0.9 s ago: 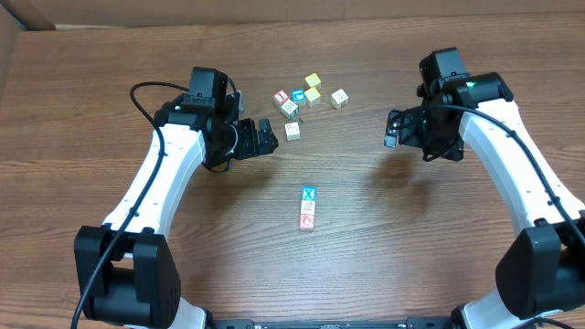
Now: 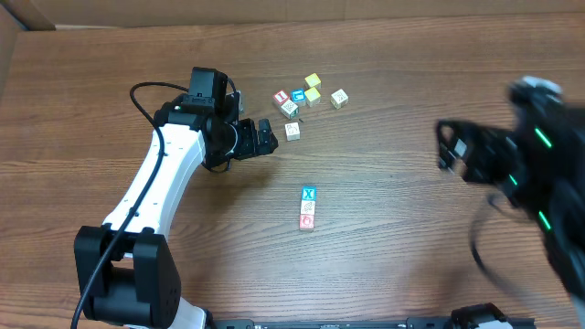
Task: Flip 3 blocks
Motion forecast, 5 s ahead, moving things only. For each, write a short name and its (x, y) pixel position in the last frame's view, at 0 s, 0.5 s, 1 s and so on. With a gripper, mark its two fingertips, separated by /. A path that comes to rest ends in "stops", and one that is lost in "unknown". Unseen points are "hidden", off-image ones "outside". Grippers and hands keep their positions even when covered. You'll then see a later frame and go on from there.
robot's left gripper: (235, 155)/(274, 145) (235, 155)/(274, 144) (235, 155)/(274, 145) (235, 155)/(274, 145) (235, 155)/(274, 145) (235, 155)/(274, 145) (235, 155)/(274, 145) (235, 155)/(274, 145) (204, 95)/(251, 88) (85, 170)/(158, 163) (96, 245)/(162, 236)
robot's right gripper: (443, 129)/(499, 137) (577, 291)/outside (526, 243)/(583, 240) (519, 197)/(575, 182) (440, 185)/(495, 171) (418, 190)/(467, 182) stops

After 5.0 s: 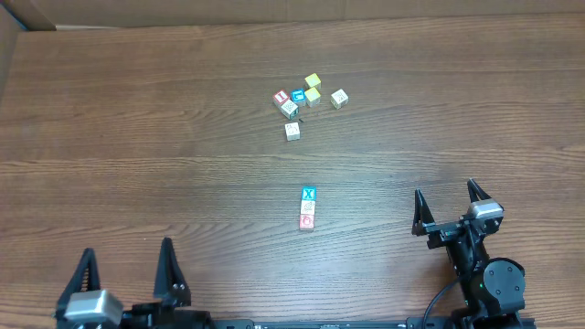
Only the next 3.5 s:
robot's left gripper: (96, 245)/(162, 236) (92, 205)/(170, 215) (154, 180)/(214, 190) (179, 192)/(227, 193) stops

